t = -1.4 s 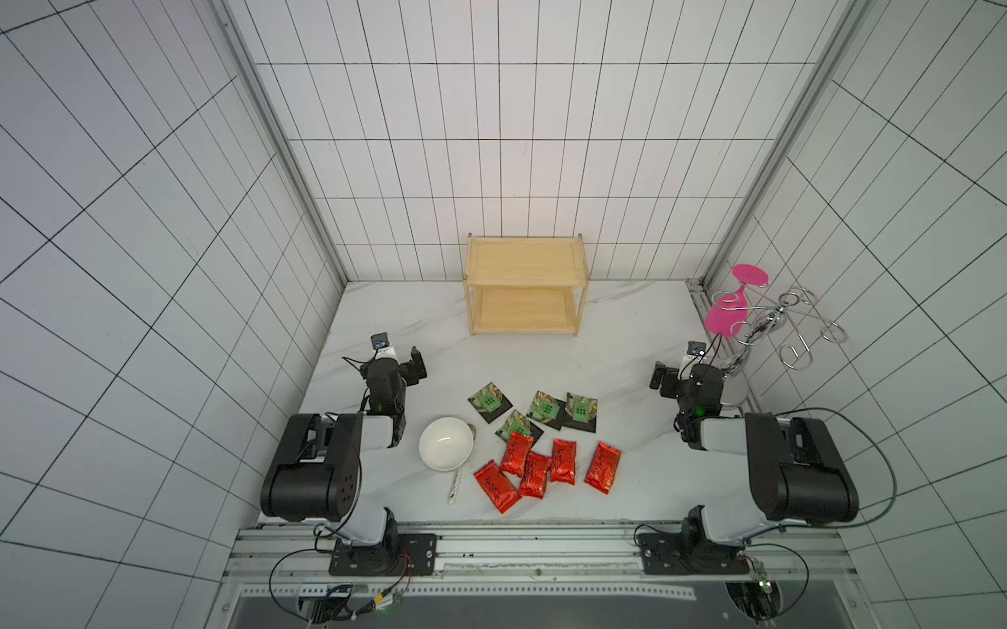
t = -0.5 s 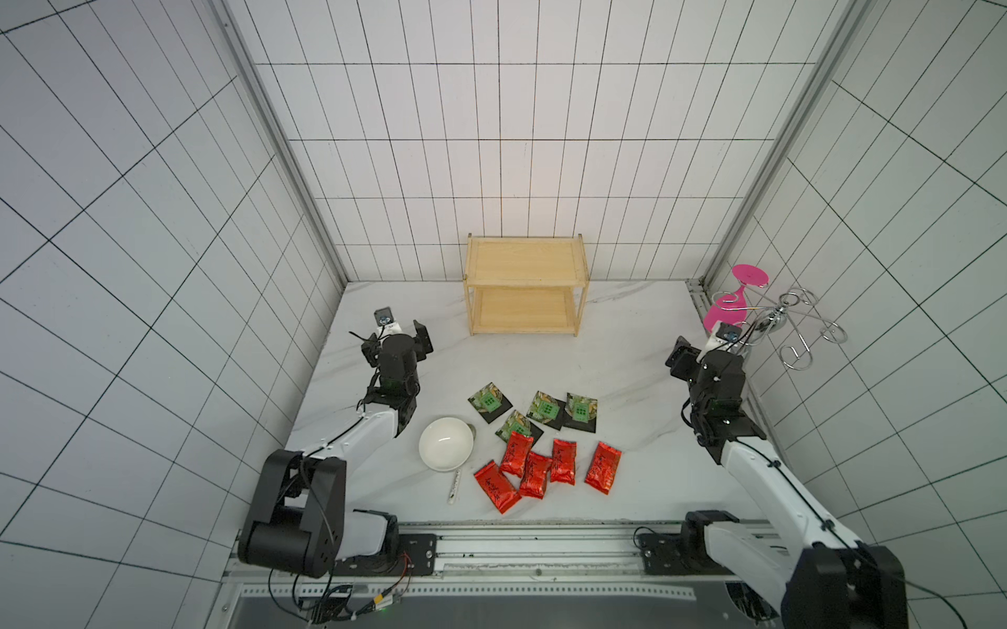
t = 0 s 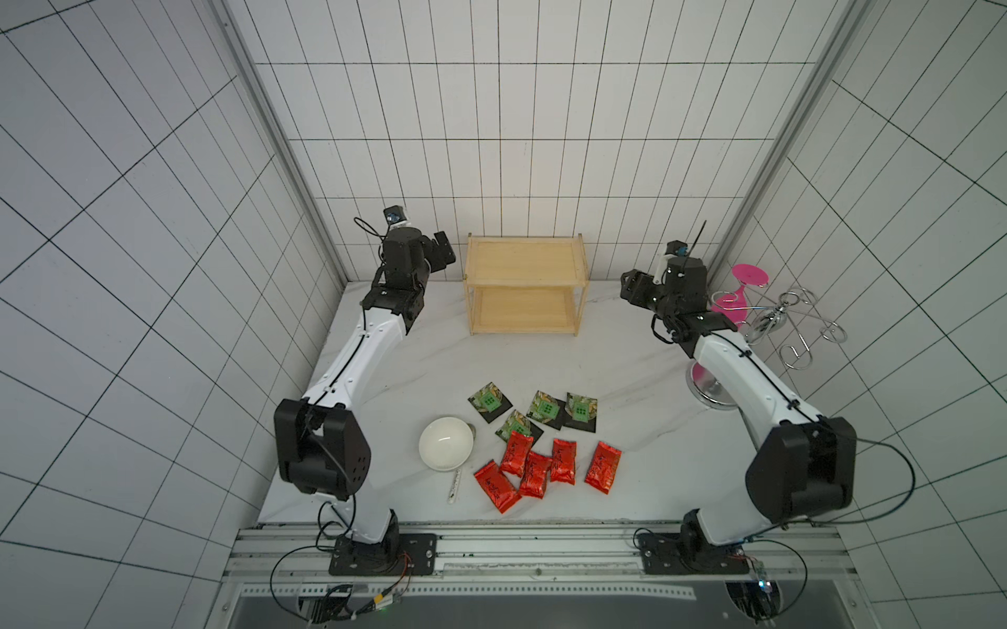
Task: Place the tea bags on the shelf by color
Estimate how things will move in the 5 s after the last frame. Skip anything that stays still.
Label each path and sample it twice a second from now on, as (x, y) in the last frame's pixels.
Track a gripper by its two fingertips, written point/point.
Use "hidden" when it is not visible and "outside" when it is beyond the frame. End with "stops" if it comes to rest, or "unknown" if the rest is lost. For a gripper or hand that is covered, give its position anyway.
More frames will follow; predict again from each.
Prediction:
wooden two-tier shelf: (526, 285) (528, 287) (530, 290) (534, 294) (541, 296) stops
green tea bag: (581, 412) (581, 412) (581, 412) (581, 412) (581, 412) (581, 412) (581, 412) (581, 412) (582, 412) (578, 398) (576, 382)
robot's left gripper: (405, 248)/(442, 236) (446, 270)/(470, 258) (470, 282)/(488, 274) (479, 289)/(497, 281) (481, 291)/(503, 282) (482, 293)/(507, 287) (557, 380)/(574, 381) (561, 399)/(577, 400) (567, 403)/(573, 403) (572, 399)/(572, 399) (555, 353)/(555, 353)
robot's right gripper: (623, 277)/(648, 285) (585, 263)/(603, 270) (576, 268)/(585, 272) (588, 279)/(598, 282) (599, 281)/(609, 285) (615, 308)/(627, 311) (595, 394)/(602, 396) (587, 404)/(592, 405) (583, 402)/(588, 403) (590, 390)/(596, 392) (593, 372)/(601, 374)

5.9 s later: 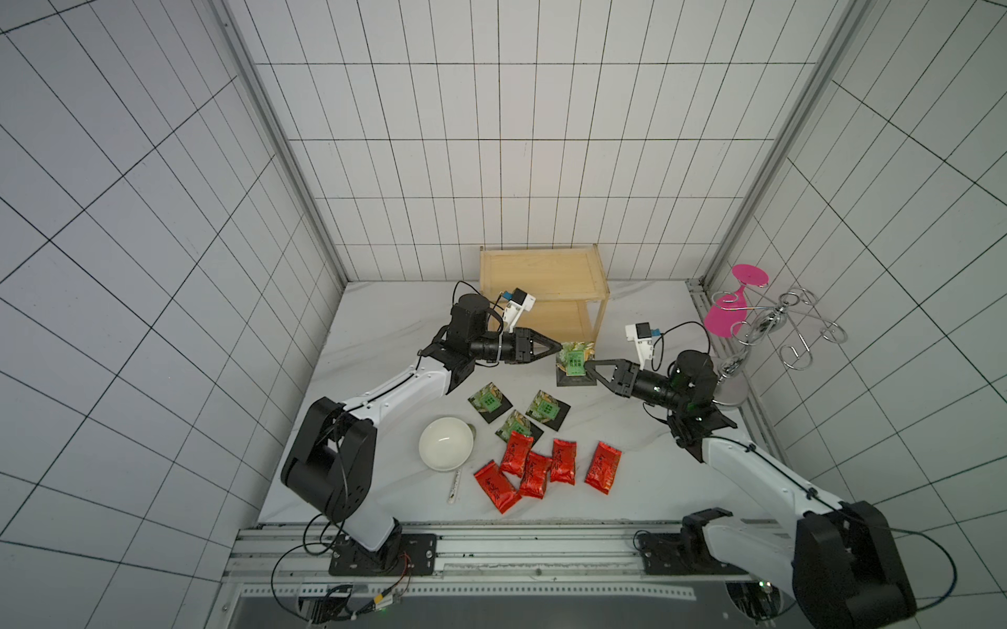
green tea bag: (576, 363) (579, 355) (580, 344) (564, 305) (541, 276) (516, 269) (502, 271) stops
robot's left gripper: (556, 348)/(560, 347) (499, 330)/(518, 328) (460, 339)/(482, 333) (444, 340)/(467, 332) (436, 345)/(460, 337) (436, 346)/(459, 337) (437, 347)/(461, 338) (437, 346)/(461, 338) (439, 346)/(463, 338) (486, 369)/(507, 367) (490, 378)/(510, 373)
robot's right gripper: (585, 364)/(585, 364) (591, 364)/(591, 364) (586, 344)/(587, 344) (575, 308)/(575, 308) (549, 273)/(549, 273) (518, 265)/(518, 265) (507, 270)/(508, 270) (505, 270)/(511, 273) (509, 268)/(518, 272) (549, 303)/(561, 305) (556, 401)/(572, 394)

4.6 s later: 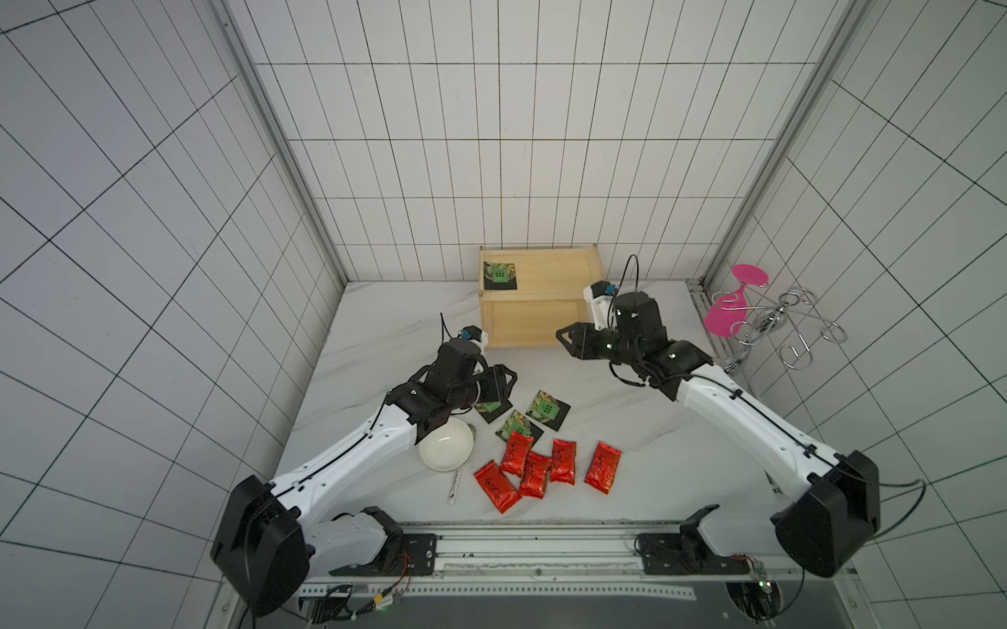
green tea bag: (548, 410) (548, 410) (545, 407) (555, 405) (557, 404) (557, 404) (560, 403) stops
robot's left gripper: (494, 378)/(514, 376) (488, 378)/(509, 373) (490, 379)/(510, 374) (500, 391)/(521, 386) (539, 413)/(556, 411) (543, 411)/(559, 408) (542, 411)/(557, 408) (544, 400)/(560, 397) (544, 393)/(559, 389) (551, 394)/(565, 391) (551, 397)/(564, 394)
robot's right gripper: (556, 334)/(568, 334) (551, 405)/(570, 395) (547, 414)/(567, 402) (561, 405)/(582, 403) (564, 388)/(576, 390) (564, 388)/(574, 390) (563, 392)/(574, 395) (570, 405)/(579, 409) (584, 395)/(592, 400) (578, 394)/(584, 398) (577, 394)/(584, 398)

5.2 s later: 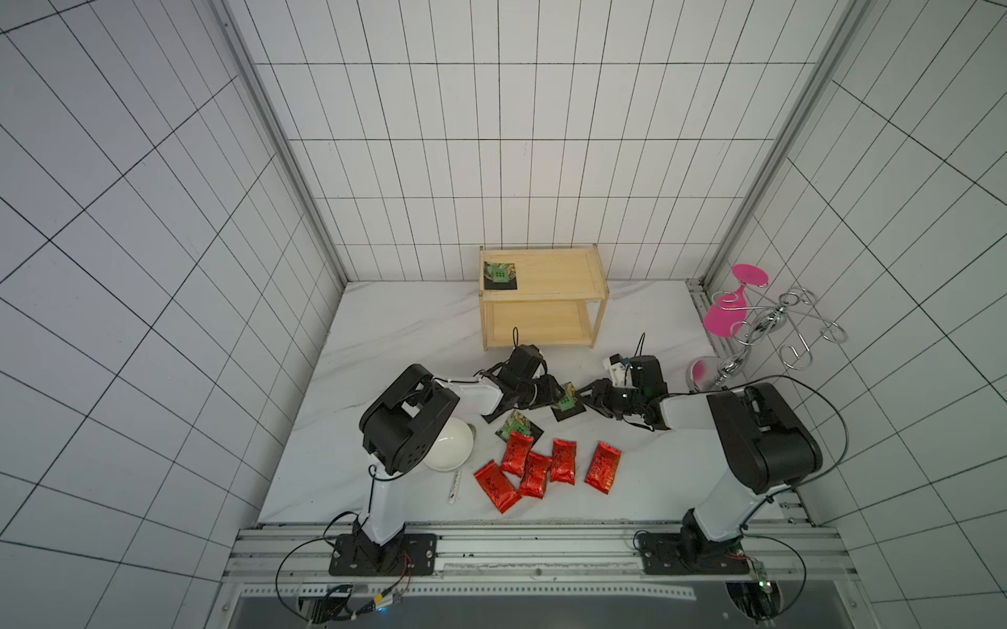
green tea bag: (566, 401) (565, 403) (569, 368) (573, 333) (558, 286) (547, 273) (541, 275) stops
robot's left gripper: (551, 397)/(563, 394) (550, 397)/(561, 393) (535, 394)/(548, 390) (504, 352)/(518, 347) (484, 355)/(498, 349) (486, 359)/(500, 353) (485, 358)/(498, 352) (484, 360)/(497, 354) (481, 360)/(495, 353) (478, 360)/(492, 353) (476, 376)/(490, 368)
robot's right gripper: (575, 394)/(582, 400) (569, 391)/(574, 398) (575, 388)/(575, 388) (587, 337)/(587, 337) (568, 263)/(568, 264) (560, 267)/(560, 267) (551, 269)/(552, 270) (547, 270)/(548, 270) (543, 268)/(547, 271) (545, 258)/(552, 262) (526, 352)/(535, 351)

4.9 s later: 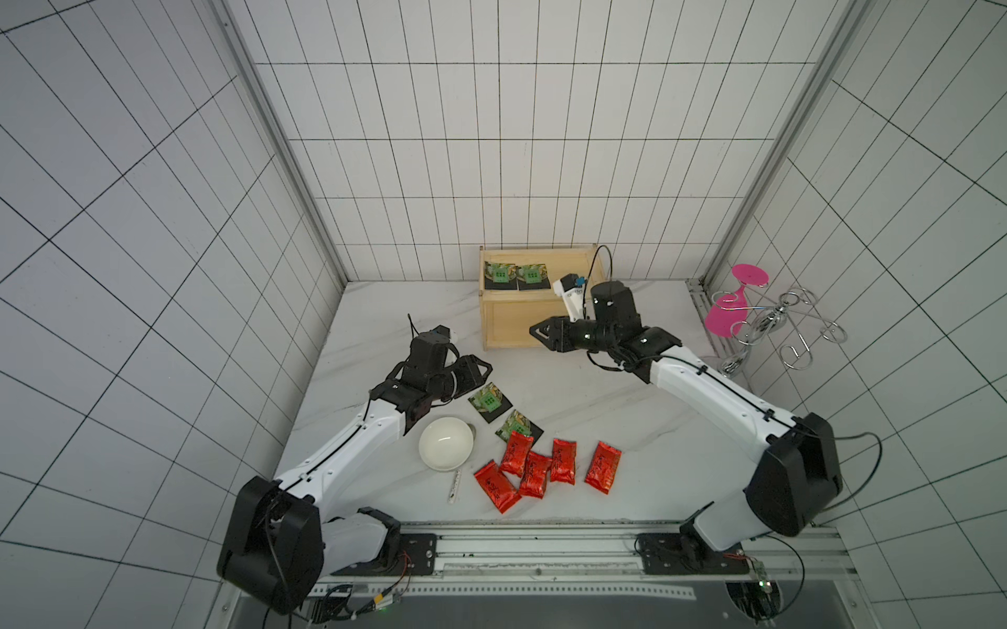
robot's left gripper: (477, 376)/(491, 368) (472, 374)/(487, 366) (471, 388)/(486, 380) (473, 395)/(489, 387) (477, 395)/(492, 387) (475, 394)/(490, 386) (475, 392)/(492, 384) (477, 407)/(495, 401) (477, 406)/(495, 400) (477, 403)/(493, 397) (472, 401)/(487, 394)
robot's right gripper: (532, 328)/(541, 327) (516, 379)/(524, 379) (509, 392)/(517, 391) (505, 392)/(513, 392) (500, 391)/(507, 393) (504, 392)/(511, 396) (506, 394)/(514, 397) (508, 394)/(515, 397) (506, 396)/(513, 399) (500, 394)/(506, 398) (502, 395)/(503, 395)

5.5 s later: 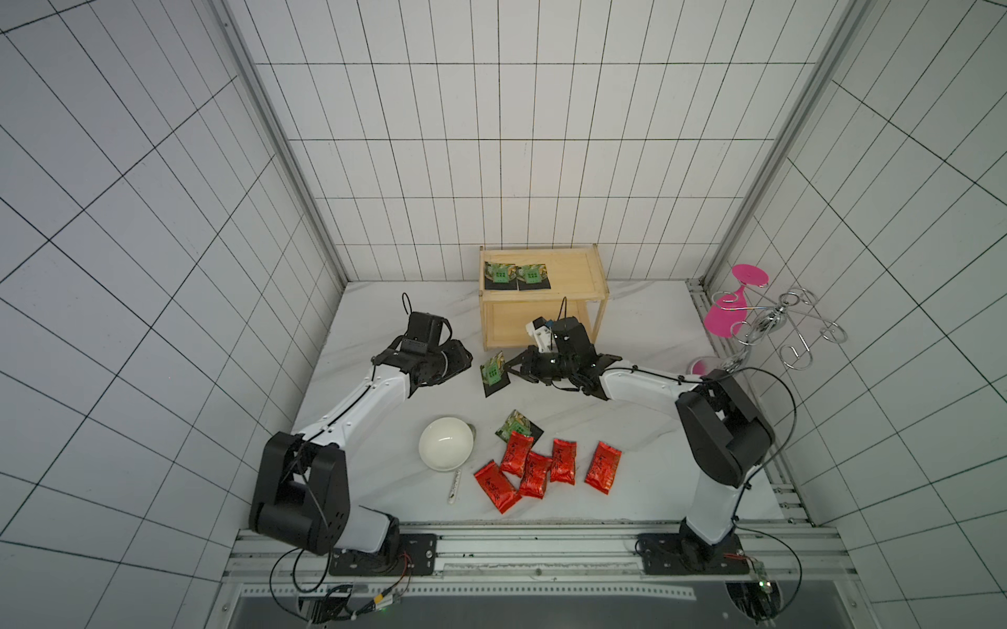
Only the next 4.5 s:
green tea bag: (496, 374) (545, 335) (581, 272) (572, 272) (569, 272) stops
robot's left gripper: (456, 366)/(471, 358) (456, 357)/(471, 349) (475, 346)/(491, 339) (473, 343)/(489, 336) (472, 347)/(487, 340) (473, 346)/(487, 339) (483, 361)/(498, 354) (473, 370)/(489, 363) stops
robot's right gripper: (504, 367)/(505, 367) (555, 333)/(555, 333) (595, 262)/(595, 262) (587, 268)/(587, 268) (581, 268)/(582, 268) (577, 264)/(582, 268) (581, 277)/(590, 280) (533, 400)/(552, 389) (523, 417)/(545, 400) (523, 417)/(545, 399)

